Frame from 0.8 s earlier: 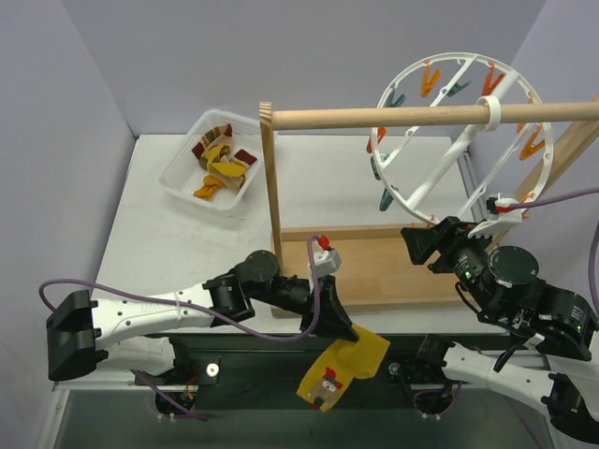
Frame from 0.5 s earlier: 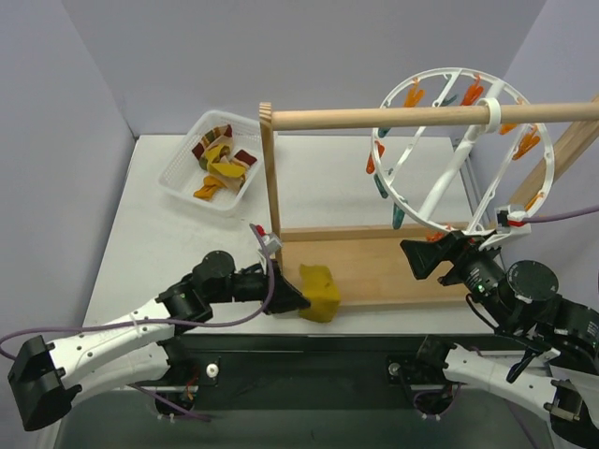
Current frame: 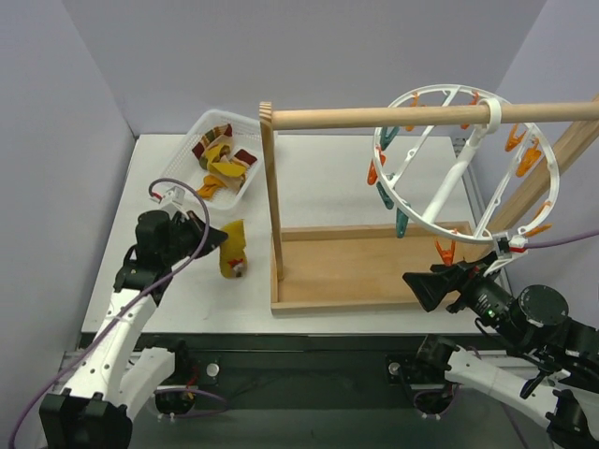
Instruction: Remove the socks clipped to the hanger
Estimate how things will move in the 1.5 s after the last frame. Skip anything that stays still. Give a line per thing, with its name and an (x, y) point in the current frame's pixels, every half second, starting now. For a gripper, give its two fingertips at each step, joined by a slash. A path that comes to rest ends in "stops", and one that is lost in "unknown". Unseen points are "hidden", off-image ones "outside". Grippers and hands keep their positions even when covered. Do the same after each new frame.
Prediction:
yellow bear sock: (233, 249) (215, 165) (227, 152) (236, 156)
robot's left gripper: (226, 234)/(226, 234) (211, 138)/(211, 138) (208, 169)/(230, 152) (250, 217)/(270, 214)
robot's right gripper: (406, 274)/(431, 266) (404, 285)/(426, 279) (395, 294)/(416, 291) (370, 291)/(390, 291)

